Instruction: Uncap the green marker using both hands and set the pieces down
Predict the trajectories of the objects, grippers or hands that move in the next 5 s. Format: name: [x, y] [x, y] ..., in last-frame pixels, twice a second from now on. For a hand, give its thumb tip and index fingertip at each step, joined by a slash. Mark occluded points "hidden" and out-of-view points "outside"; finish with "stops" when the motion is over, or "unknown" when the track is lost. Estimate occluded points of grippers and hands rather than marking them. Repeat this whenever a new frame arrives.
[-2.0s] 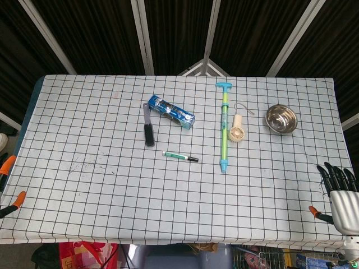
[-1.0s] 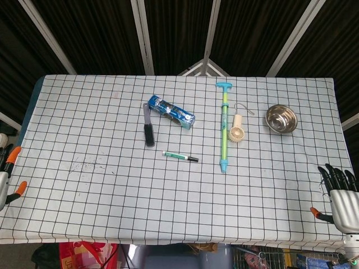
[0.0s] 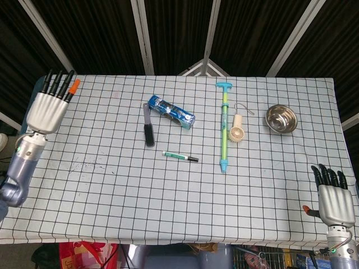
left robot hand: [61, 108]/[79, 80] [119, 105]/[127, 89] [137, 123]/[143, 110] [154, 139]/[159, 127] [166, 151]/[170, 141] [166, 156]/[169, 147] [169, 157]/[172, 151] [171, 157]/[173, 151] [172, 158]/[174, 153] [173, 157]/[175, 152] [171, 153]/[172, 149]
right robot hand: [303, 206]/[312, 166] [301, 207]/[308, 166] [296, 206]/[303, 167] [295, 206]/[302, 168] [297, 207]/[303, 169] [296, 208]/[301, 171] [298, 210]/[304, 173] [297, 210]/[304, 173] stops

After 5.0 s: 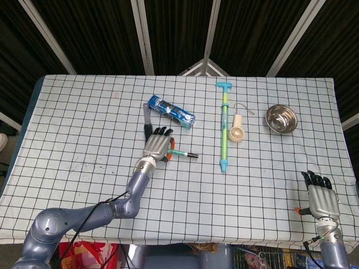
green marker: [176, 152] [178, 146] [182, 141] [185, 135] [188, 135] stops
black marker cap: [193, 155] [195, 149] [201, 144] [205, 137] [209, 137] stops
left robot hand: [171, 153]/[172, 149] [172, 148]/[174, 143] [177, 142]/[179, 137] [180, 138]/[182, 132] [183, 137]/[185, 132] stops
right robot hand: [295, 208]/[302, 172] [288, 202]/[293, 167] [262, 184]/[265, 150] [232, 164]/[234, 131] [211, 154]/[213, 125] [208, 147]/[210, 124] [208, 145]/[211, 128] [208, 142]/[211, 130] [208, 140]/[211, 132] stops

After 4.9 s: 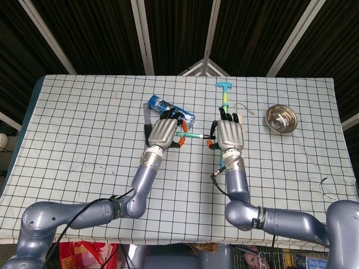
green marker: [188, 134] [189, 135] [188, 135] [189, 135] [190, 135] [190, 135] [190, 135] [188, 136] [182, 139] [178, 147] [174, 156]
black marker cap: [209, 137] [210, 137] [209, 138] [210, 138] [210, 137] [211, 138] [211, 139] [215, 140] [222, 146] [219, 157] [208, 163]
left robot hand: [184, 137]/[186, 132] [185, 137]/[186, 132] [184, 138]/[186, 132] [184, 137]/[186, 132] [185, 137]/[187, 132] [186, 137]/[187, 132] [185, 137]/[187, 132] [183, 138]/[185, 132] [176, 141]/[178, 136] [172, 149]/[174, 143] [165, 151]/[169, 140]
right robot hand: [209, 141]/[211, 135] [209, 140]/[211, 135] [208, 141]/[210, 133] [208, 142]/[211, 134] [209, 141]/[211, 134] [209, 141]/[212, 135] [211, 141]/[213, 137] [214, 143]/[217, 139] [220, 149]/[224, 144] [222, 161]/[224, 154] [227, 165]/[230, 147]

